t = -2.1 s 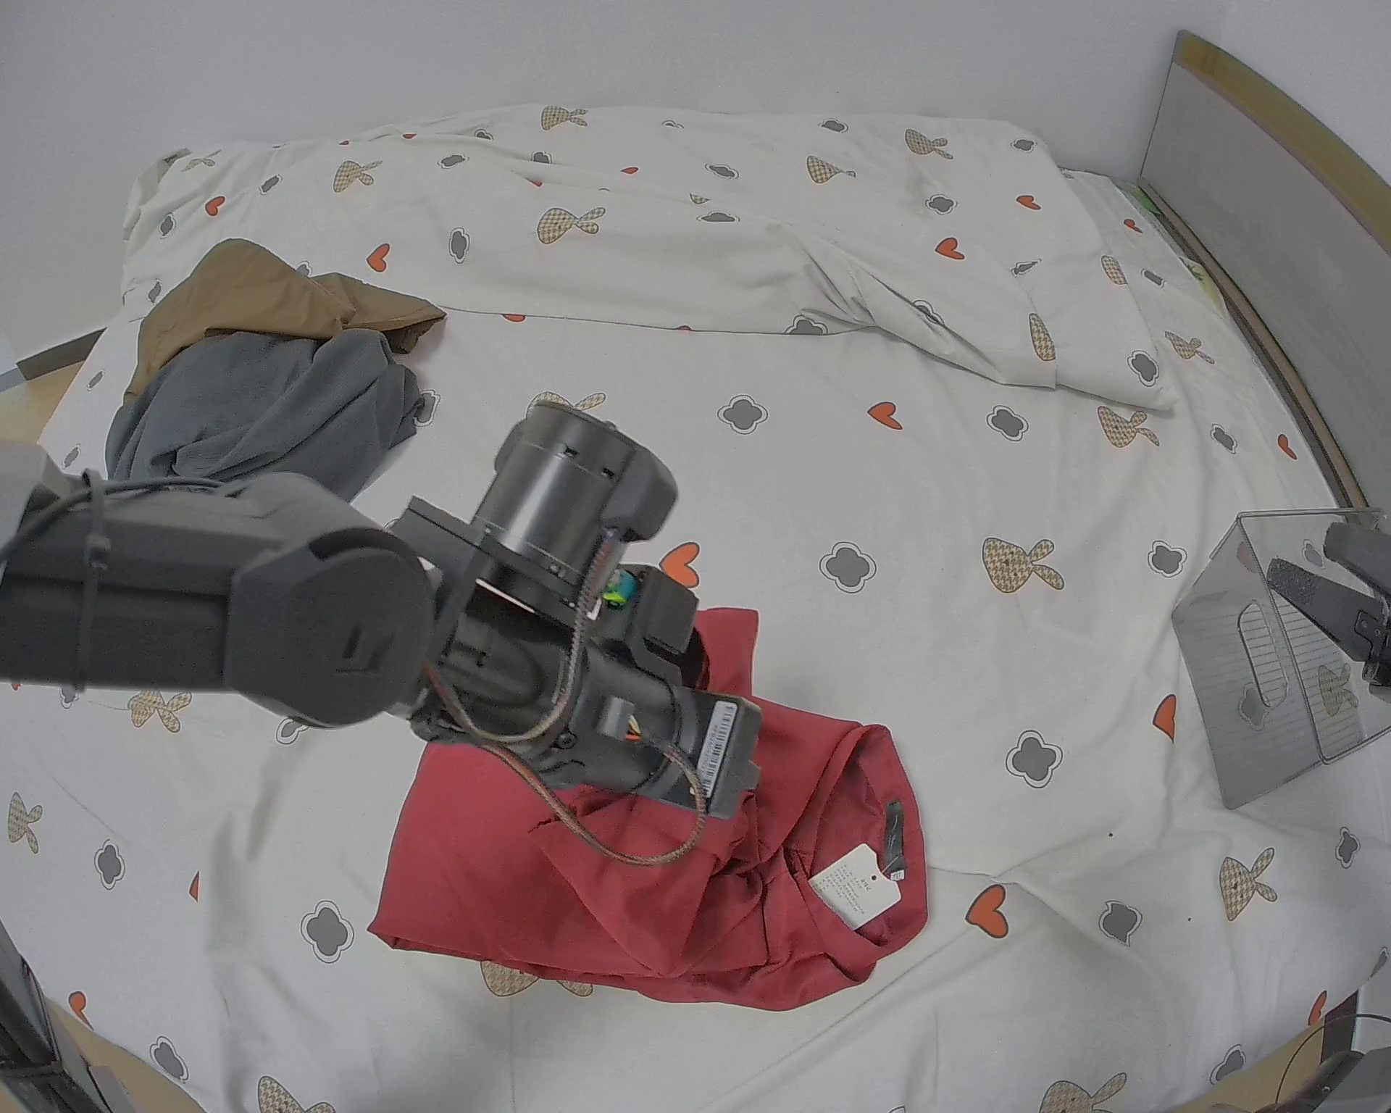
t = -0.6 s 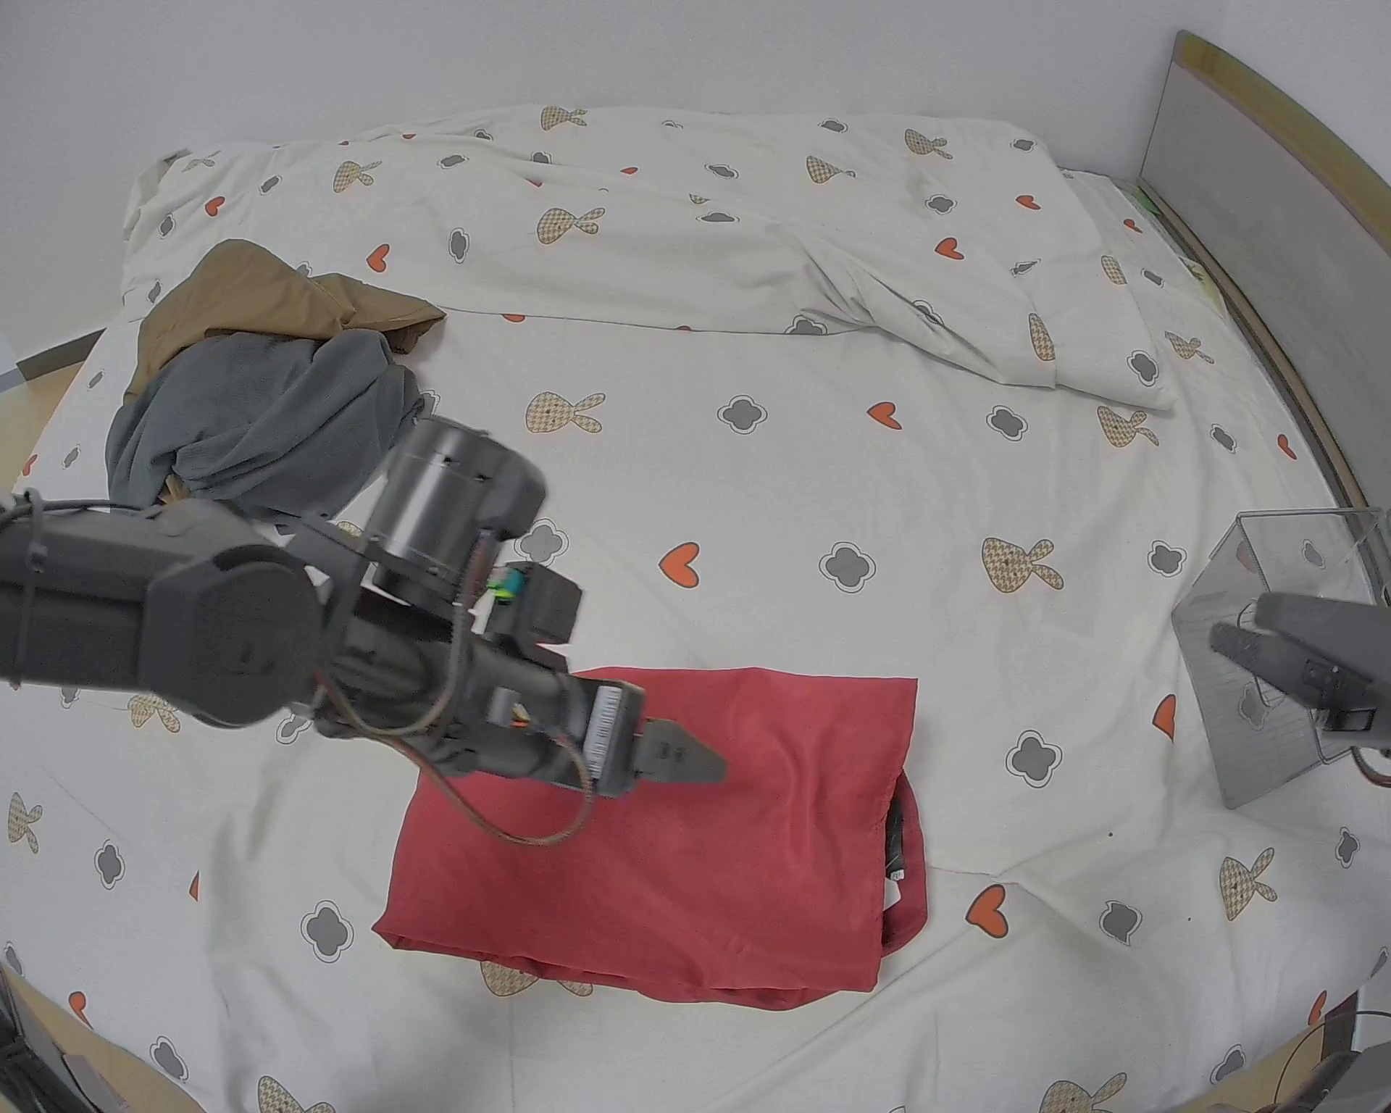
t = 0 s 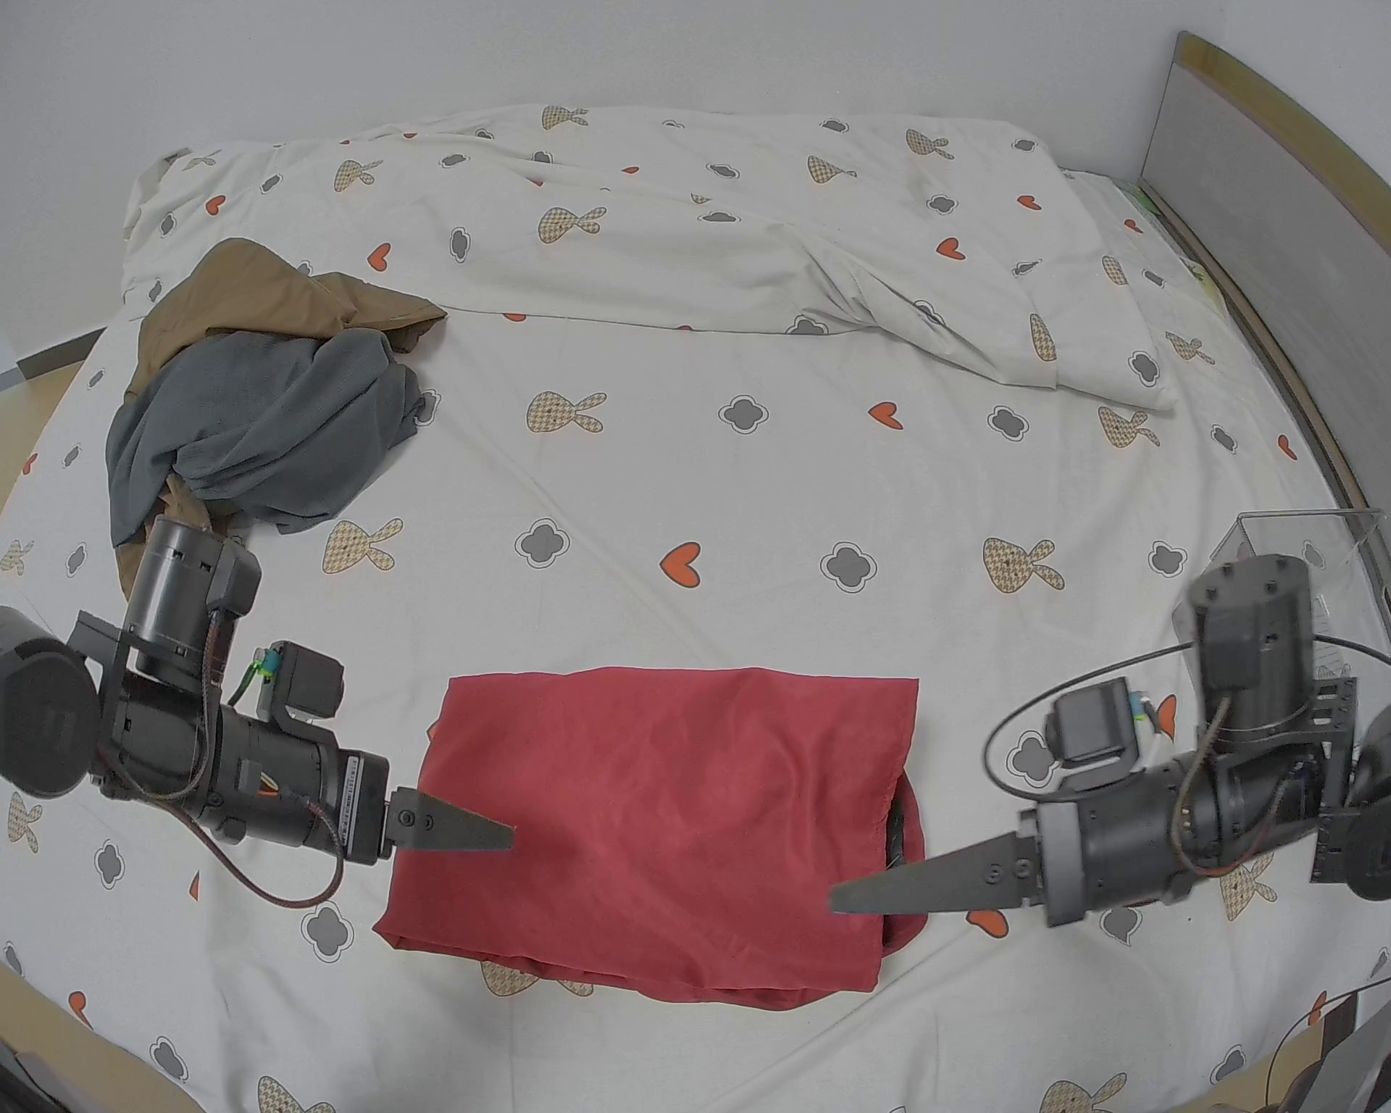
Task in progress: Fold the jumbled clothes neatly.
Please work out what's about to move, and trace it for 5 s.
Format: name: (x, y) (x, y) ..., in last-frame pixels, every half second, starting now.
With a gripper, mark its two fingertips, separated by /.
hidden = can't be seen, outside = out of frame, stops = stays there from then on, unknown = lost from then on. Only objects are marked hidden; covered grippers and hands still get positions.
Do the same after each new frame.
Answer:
robot's left gripper: (423, 810)/(512, 828) (416, 847)/(501, 872) (419, 844)/(502, 861) (461, 904)/(544, 926) (449, 883)/(531, 905) (400, 790)/(458, 801) (418, 764)/(466, 767) (464, 781)/(513, 788) (486, 796)/(536, 805) (523, 803)/(575, 818) (529, 807)/(581, 826)
robot's right gripper: (842, 890)/(892, 880) (528, 788)/(635, 817) (586, 837)/(689, 877) (686, 812)/(778, 860) (801, 830)/(884, 871) (899, 789)/(956, 788) (837, 839)/(896, 839) (789, 850)/(849, 851) (774, 856)/(827, 865) (749, 852)/(798, 861) (711, 860)/(764, 866)

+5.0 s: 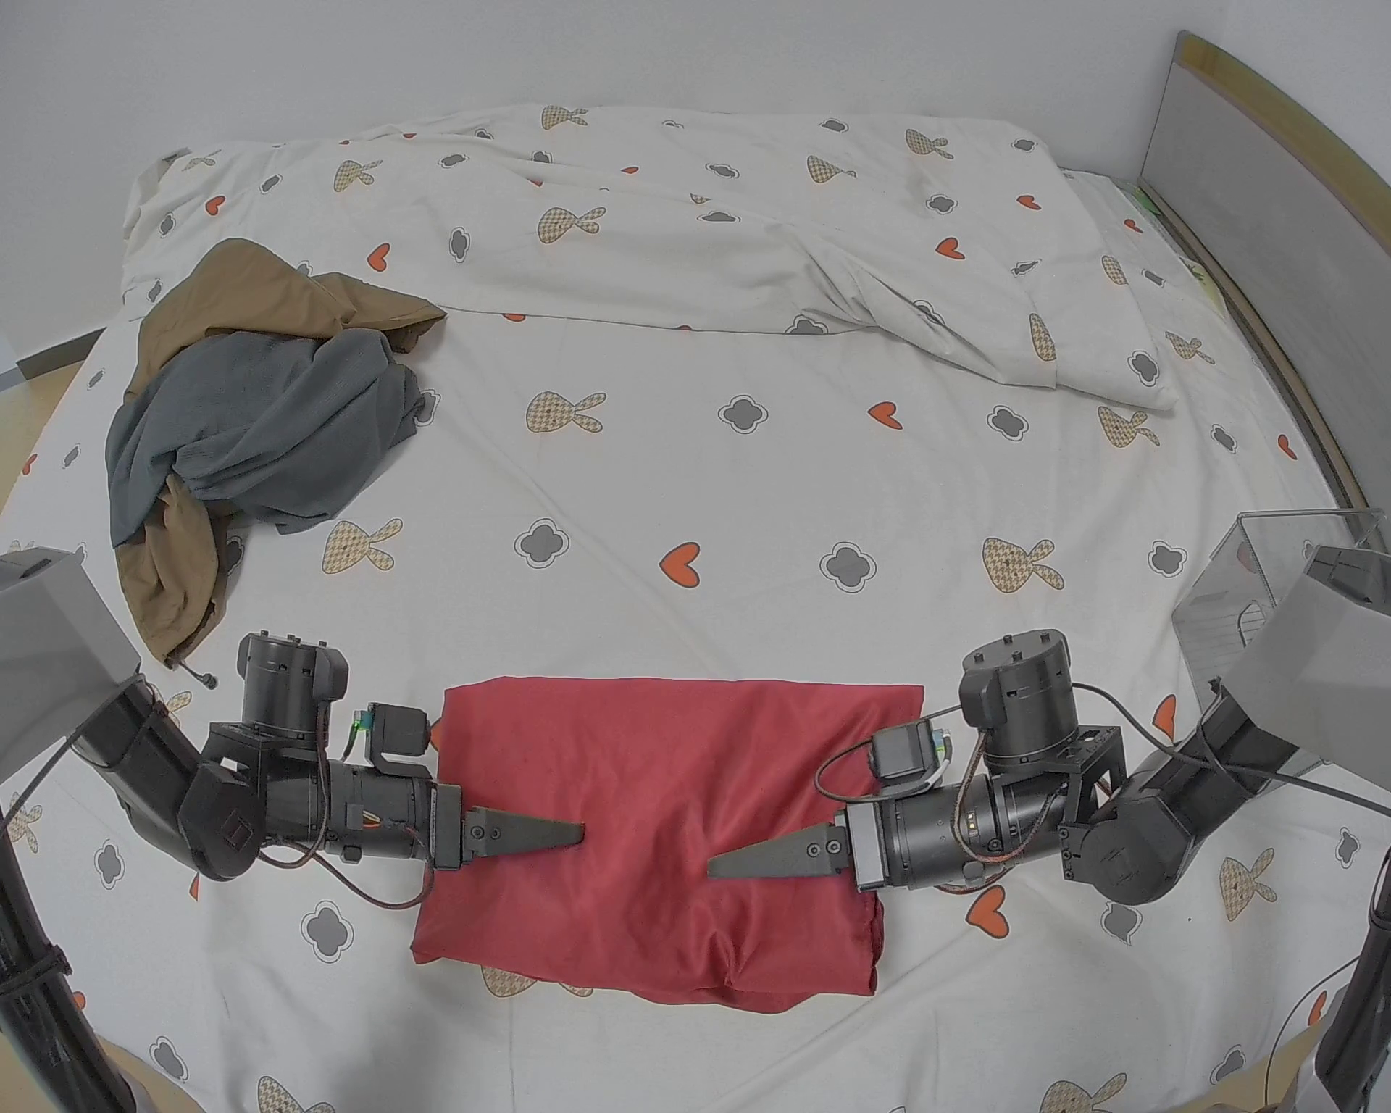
red shirt: (663, 839) (658, 843) (658, 843) (652, 848) (654, 800) (652, 784) (651, 767) (651, 762) (654, 763) stops
clear plastic bin: (1311, 656) (1311, 656) (1311, 656) (1311, 656) (1311, 656) (1306, 658) (1302, 660) (1266, 666) (1204, 674) (1131, 680) (1047, 690)
robot's left gripper: (529, 807)/(581, 826) (543, 807)/(588, 828) (549, 826)/(595, 845) (573, 836)/(582, 839) (560, 792)/(567, 795) (527, 729)/(534, 731) (515, 728)/(522, 731) (516, 730)/(522, 732) (518, 734)/(525, 737) stops
robot's right gripper: (711, 860)/(764, 866) (704, 873)/(758, 878) (698, 868)/(753, 876) (709, 888)/(718, 889) (726, 824)/(734, 825) (750, 793)/(757, 794) (751, 799)/(757, 800) (753, 800)/(759, 802) (755, 796)/(761, 798) (759, 797)/(765, 798) (767, 789)/(772, 790)

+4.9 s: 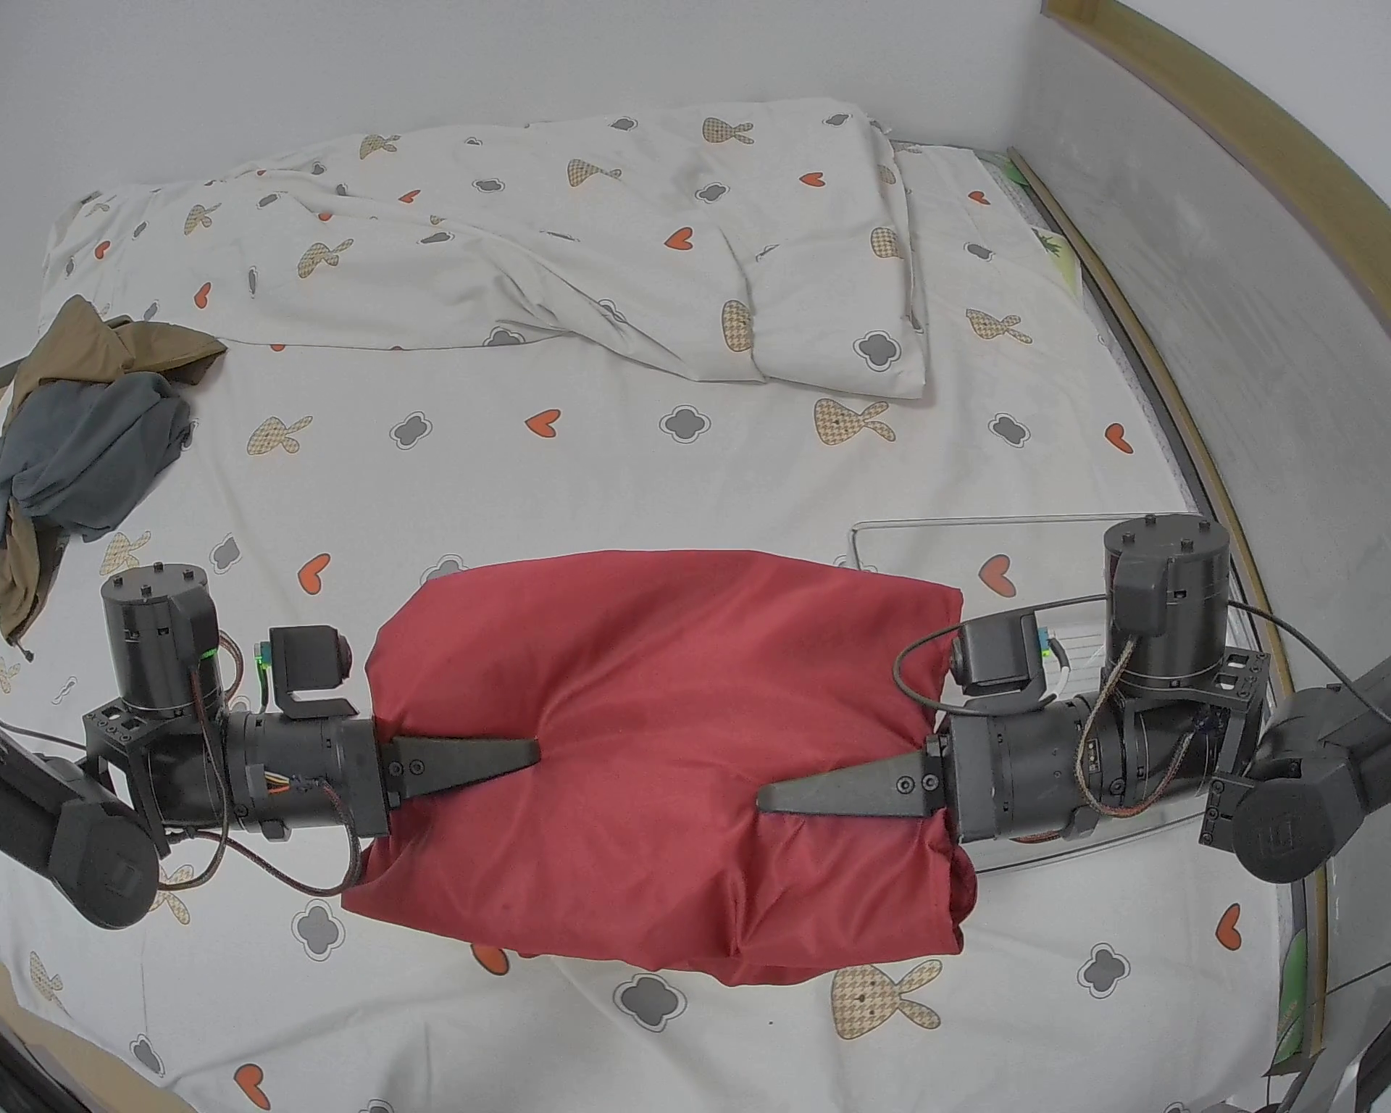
red shirt: (663, 763) (672, 761) (711, 717) (726, 721) (733, 724) (731, 724) (733, 706) (767, 683) (822, 665) (876, 647) (893, 667)
clear plastic bin: (1061, 687) (991, 700) (989, 707) (989, 707) (989, 707) (978, 708) (936, 713) (913, 715) (914, 714) (915, 713) (901, 716)
robot's left gripper: (524, 737)/(530, 740) (531, 740)/(538, 745) (564, 694)/(572, 697) (551, 664)/(567, 666) (605, 670)/(624, 675) (603, 671)/(622, 676) (605, 671)/(624, 676) (639, 630)/(660, 635) (704, 611)/(726, 616) (818, 622)/(841, 625) (823, 674)/(844, 677)
robot's right gripper: (765, 790)/(770, 791) (774, 785)/(779, 786) (828, 734)/(831, 737) (835, 717)/(838, 721) (831, 747)/(834, 749) (833, 746)/(836, 749) (843, 708)/(850, 713) (866, 662)/(876, 666) (925, 621)/(937, 625) (1002, 625)/(1015, 629) (1030, 657)/(1043, 659)

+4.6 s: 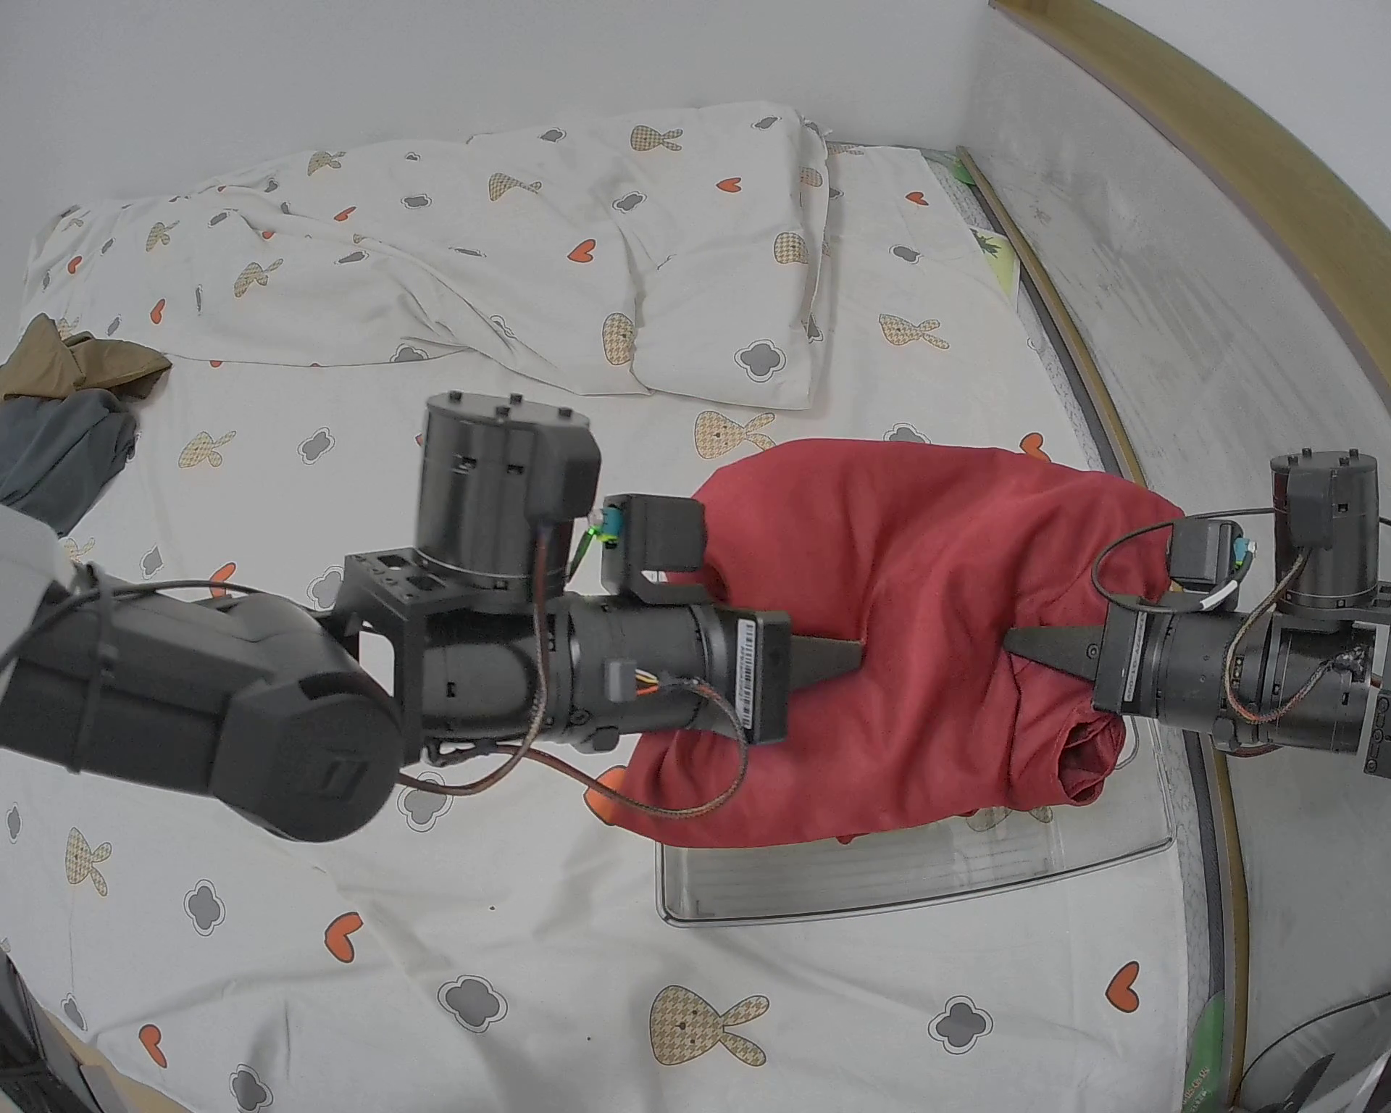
red shirt: (887, 643) (894, 672) (896, 702) (883, 730) (881, 734) (862, 719) stops
clear plastic bin: (915, 713) (898, 717) (878, 720) (855, 723) (873, 717) stops
robot's left gripper: (833, 639)/(855, 643) (820, 680)/(841, 683) (815, 712)/(834, 715) (782, 731)/(814, 736) (740, 660)/(860, 673) (719, 612)/(847, 628) (668, 527)/(810, 556) (603, 468)/(752, 482) (769, 616)/(902, 637) (751, 684)/(864, 704) (728, 658)/(844, 680)
robot's right gripper: (1015, 631)/(1027, 635) (1027, 666)/(1040, 668) (995, 718)/(1009, 719) (978, 751)/(1001, 750) (956, 723)/(1047, 722) (994, 689)/(1089, 683) (1005, 662)/(1102, 657) (1044, 589)/(1135, 597) (938, 632)/(1035, 639) (923, 648)/(1022, 660) (938, 639)/(1038, 651)

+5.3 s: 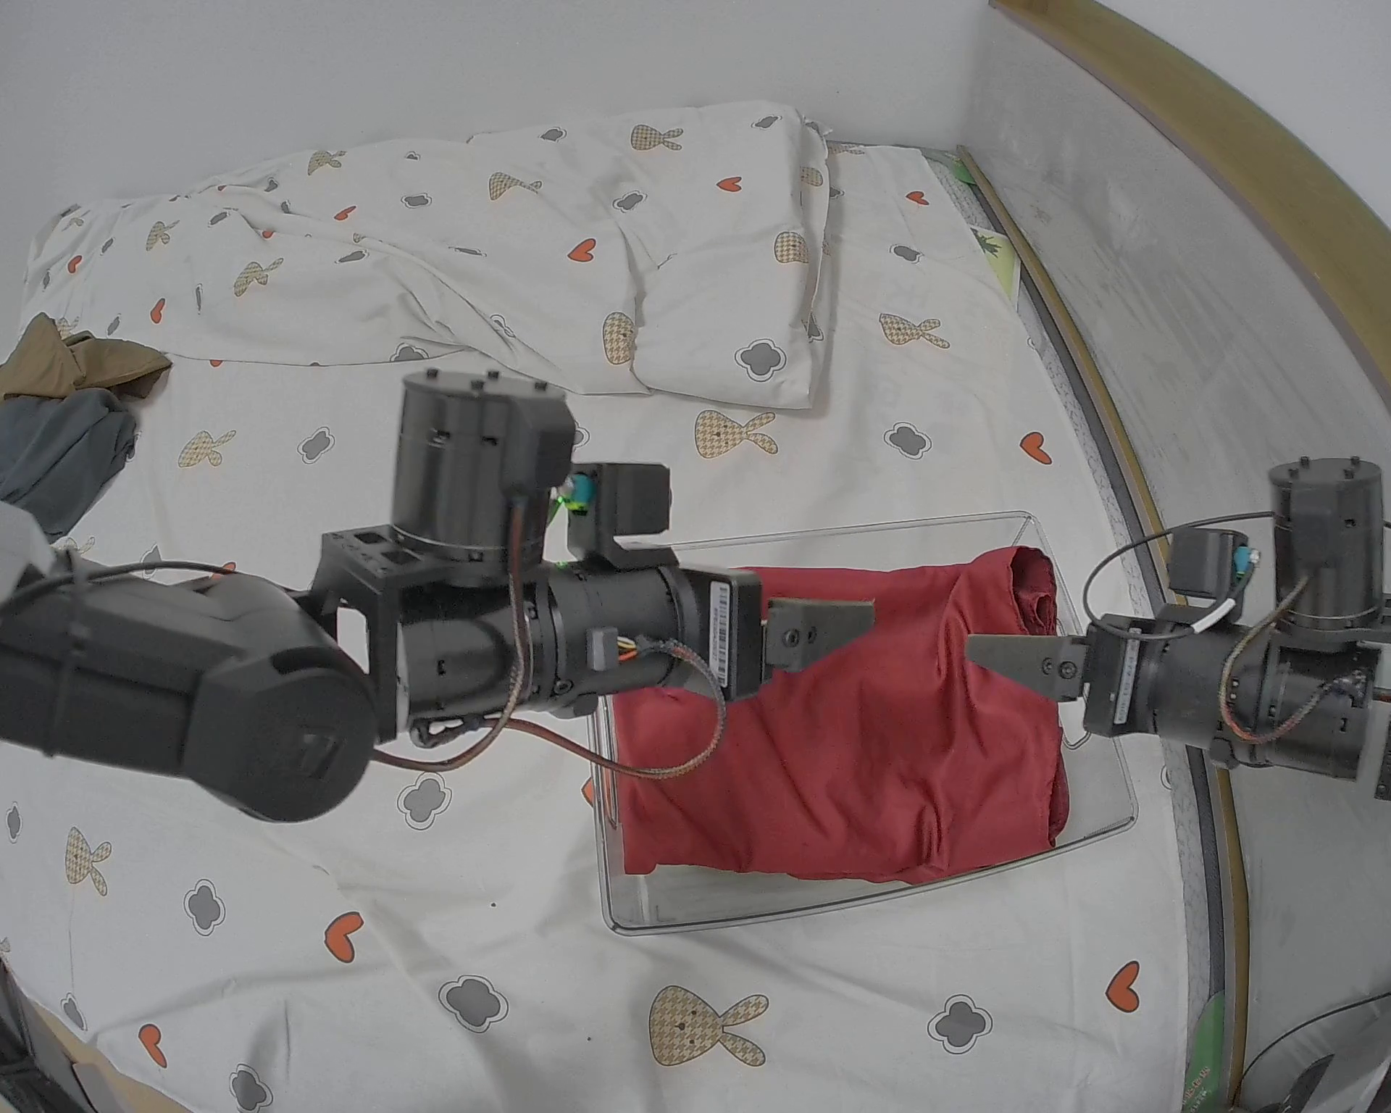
red shirt: (841, 720) (841, 720) (845, 724) (844, 724) (843, 724) (841, 724) (841, 711) (841, 670) (908, 667) (946, 680) (961, 686)
clear plastic bin: (850, 715) (850, 715) (854, 720) (853, 720) (853, 720) (852, 720) (852, 707) (854, 667) (922, 667) (957, 680) (971, 686)
robot's left gripper: (734, 581)/(866, 603) (533, 544)/(680, 585) (151, 761)/(264, 842) (61, 969)/(153, 1006) (67, 975)/(148, 1011) (81, 937)/(174, 998) (104, 948)/(200, 1018) (104, 949)/(201, 1018) (104, 949)/(200, 1018) (96, 946)/(191, 1008) (95, 946)/(190, 1006)
robot's right gripper: (978, 635)/(1074, 642) (1119, 710)/(1194, 678) (1212, 927)/(1286, 869) (1269, 941)/(1342, 892) (1280, 939)/(1358, 886) (1280, 941)/(1357, 886) (1282, 942)/(1359, 885) (1286, 942)/(1362, 884) (1303, 933)/(1379, 879) (1312, 930)/(1386, 876) (1321, 921)/outside

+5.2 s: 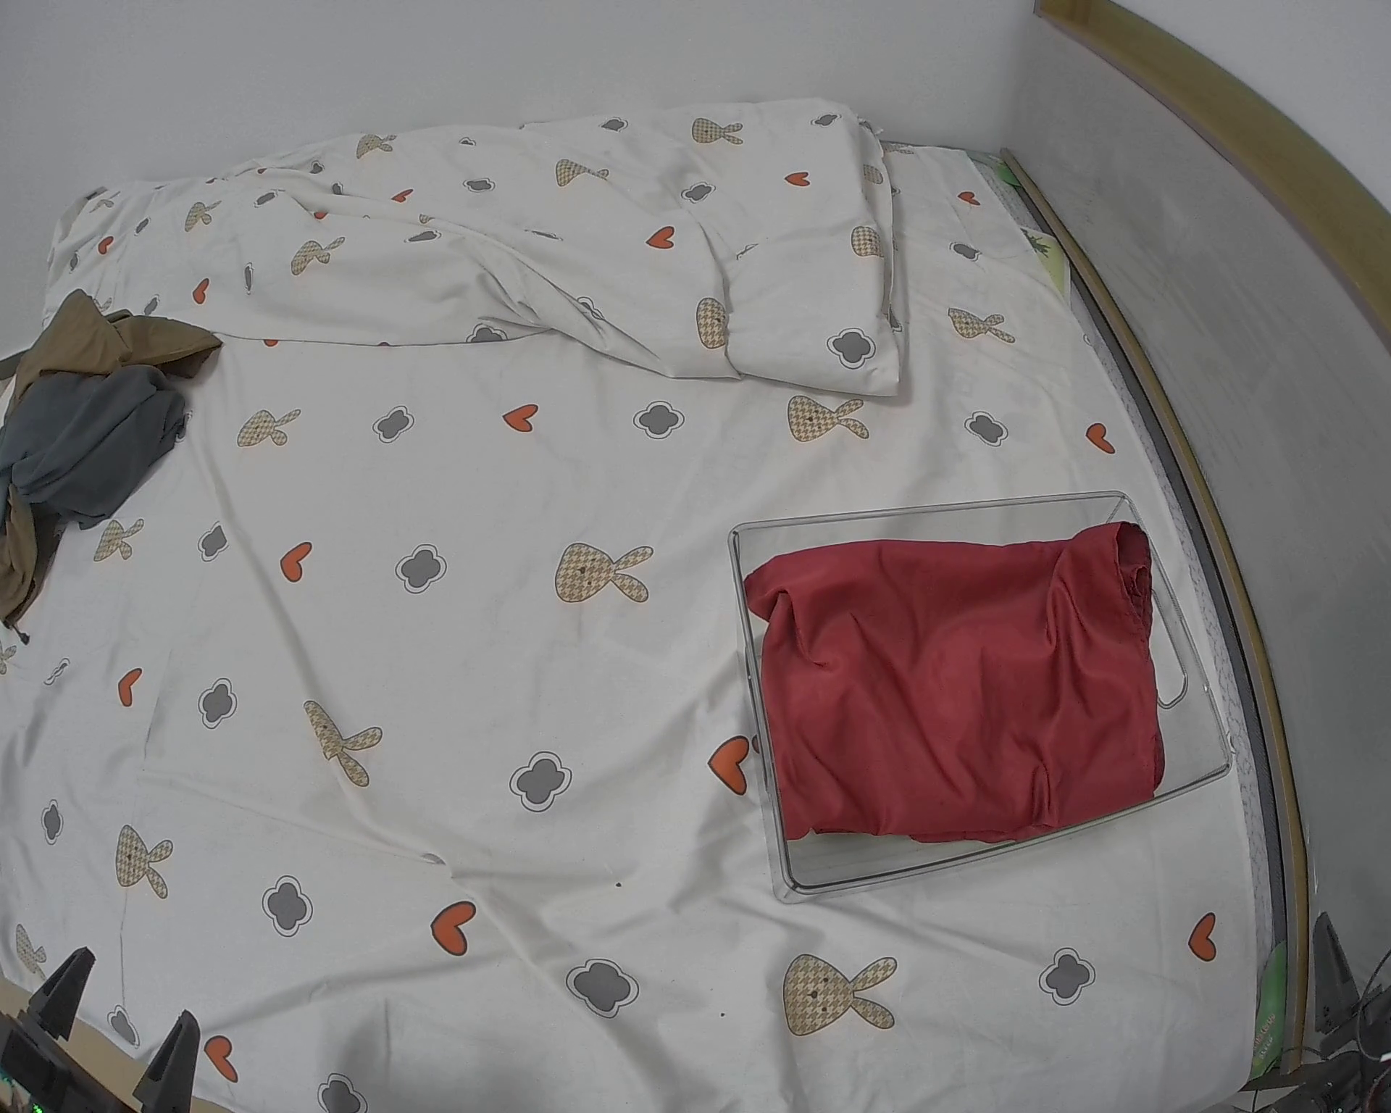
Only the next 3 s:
robot's left gripper: (95, 946)/(190, 1006) (95, 946)/(190, 1006) (94, 944)/(188, 1005) (92, 941)/(186, 1001) (48, 922)/(128, 956) (49, 925)/(121, 953) (36, 910)/(144, 973)

